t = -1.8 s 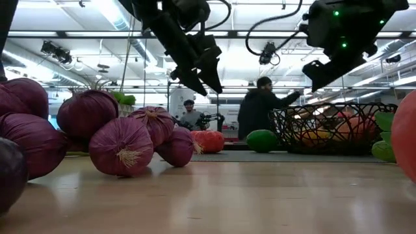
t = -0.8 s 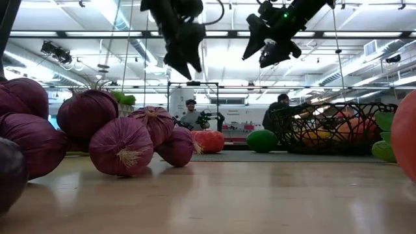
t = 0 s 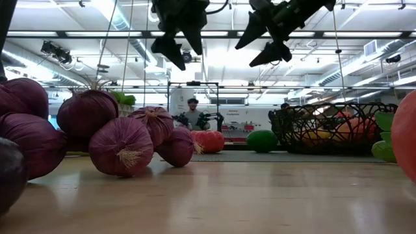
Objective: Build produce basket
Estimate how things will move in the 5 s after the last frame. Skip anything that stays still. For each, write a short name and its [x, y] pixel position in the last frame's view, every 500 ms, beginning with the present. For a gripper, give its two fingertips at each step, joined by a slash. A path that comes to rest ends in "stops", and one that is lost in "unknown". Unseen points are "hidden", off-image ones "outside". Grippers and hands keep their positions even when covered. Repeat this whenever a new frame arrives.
green cucumber: [392, 153] [392, 153] [392, 153] [392, 153] [392, 153] [392, 153] [392, 153] [391, 153] [375, 136] [354, 113] [334, 89]
robot's left gripper: [184, 71]/[200, 55] [185, 50]/[198, 34] [177, 71]/[187, 59] [196, 106]/[207, 97] [181, 83]/[192, 67] [184, 58]/[198, 34] [193, 49]/[208, 22] [201, 48]/[217, 21] [200, 47]/[216, 20] [198, 47]/[214, 20] [161, 57]/[173, 36]
robot's right gripper: [238, 49]/[250, 65] [234, 44]/[248, 63] [227, 72]/[242, 87] [245, 80]/[257, 94] [292, 72]/[312, 92] [399, 80]/[405, 91] outside outside outside [339, 65]/[344, 69] [316, 79]/[320, 80]

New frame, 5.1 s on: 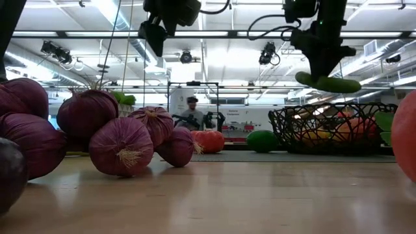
green cucumber: [328, 83] [329, 100] [330, 118] [331, 124] stops
red radish with green leaves: [413, 141] [413, 141] [413, 141] [413, 141] [413, 141] [413, 141] [413, 141] [413, 141] [413, 141] [413, 141] [397, 132]
robot's left gripper: [159, 57]/[171, 37] [161, 56]/[172, 36] [190, 54]/[206, 34] [196, 53]/[210, 32] [217, 44]/[232, 20] [218, 43]/[235, 18] [218, 42]/[236, 16] [219, 42]/[236, 15] [225, 38]/[242, 10] [226, 34]/[241, 3] [225, 37]/[239, 8]
robot's right gripper: [316, 82]/[321, 83] [313, 83]/[326, 87] [338, 61]/[356, 71] [351, 51]/[369, 63] [375, 31]/[396, 46] [408, 18]/outside outside outside outside outside outside

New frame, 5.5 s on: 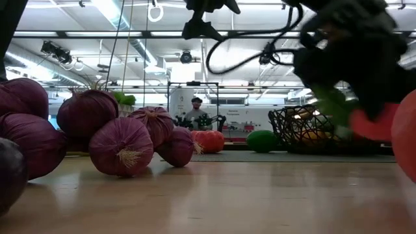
red radish with green leaves: [377, 120] [312, 91] [298, 88] [298, 108] [296, 125] stops
robot's left gripper: [224, 41]/[239, 13] [219, 48]/[234, 23] [212, 61]/[224, 47] [229, 80]/[242, 68] [243, 102]/[254, 95] [250, 111]/[259, 112] [258, 124]/[270, 120] [267, 126]/[279, 125] [266, 125]/[276, 128] [254, 132]/[264, 136] [258, 136]/[268, 139]
robot's right gripper: [376, 116]/[391, 126] [291, 83]/[301, 90] [294, 86]/[304, 91] [298, 88]/[312, 94] [286, 75]/[300, 86] [277, 65]/[289, 78] [274, 63]/[287, 77] [273, 59]/[285, 74] [272, 58]/[284, 73] [271, 56]/[283, 72] [269, 52]/[281, 69]

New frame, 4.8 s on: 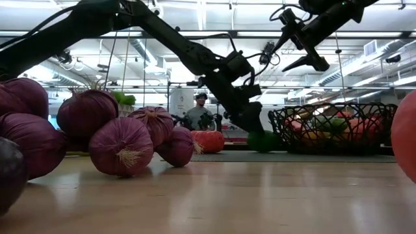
green cucumber: [331, 124] [331, 124] [340, 124] stops
green avocado: [263, 141] [265, 142] [268, 142] [255, 126] [258, 88] [277, 59] [282, 55] [282, 55] [284, 51] [285, 67] [281, 85]
robot's left gripper: [256, 133]/[266, 135] [262, 139]/[272, 143] [265, 142]/[274, 147] [246, 131]/[251, 136] [249, 86]/[260, 84] [278, 59]/[292, 46] [274, 61]/[289, 49] [275, 59]/[290, 46] [276, 53]/[292, 42] [282, 71]/[298, 63] [274, 86]/[291, 82]
robot's right gripper: [270, 55]/[282, 71] [267, 48]/[279, 66] [267, 39]/[278, 58] [279, 18]/[287, 38] [285, 14]/[292, 34] [285, 12]/[291, 32] stops

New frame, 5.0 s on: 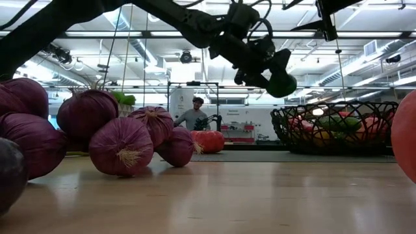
green avocado: [281, 85] [288, 82] [289, 81] [292, 78] [292, 82] [300, 98] [319, 111] stops
robot's left gripper: [274, 86]/[291, 82] [279, 84]/[297, 80] [281, 81]/[299, 78] [286, 79]/[303, 79] [286, 80]/[302, 81] [290, 81]/[307, 84] [274, 82]/[289, 87] [232, 75]/[250, 68] [191, 62]/[207, 48] [165, 50]/[178, 36] [150, 41]/[165, 26]
robot's right gripper: [284, 11]/[290, 31] [280, 16]/[287, 36] [276, 6]/[281, 27] [276, 1]/[279, 22] [276, 0]/[279, 21] outside/[278, 19] outside/[278, 19] [273, 3]/[277, 24] [246, 30]/[252, 49] [224, 45]/[231, 68] [205, 60]/[215, 80]

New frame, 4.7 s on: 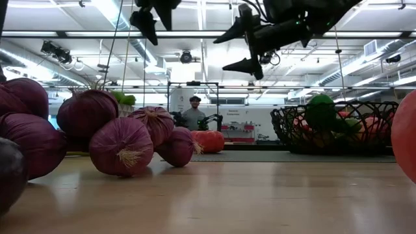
robot's left gripper: [157, 47]/[170, 32] [148, 40]/[164, 24] [136, 40]/[149, 27] [137, 37]/[150, 23] [134, 33]/[150, 17] [134, 32]/[150, 15] [140, 31]/[157, 14] [156, 28]/[174, 7] [157, 27]/[176, 6] [159, 27]/[179, 5] [168, 23]/[187, 0]
robot's right gripper: [215, 43]/[223, 68] [203, 75]/[215, 90] [213, 113]/[224, 119] [207, 112]/[218, 116] [202, 108]/[214, 114] [200, 123]/[214, 127] [201, 126]/[216, 128] [200, 130]/[216, 132] [198, 133]/[216, 136] [199, 134]/[217, 137] [203, 137]/[219, 140]

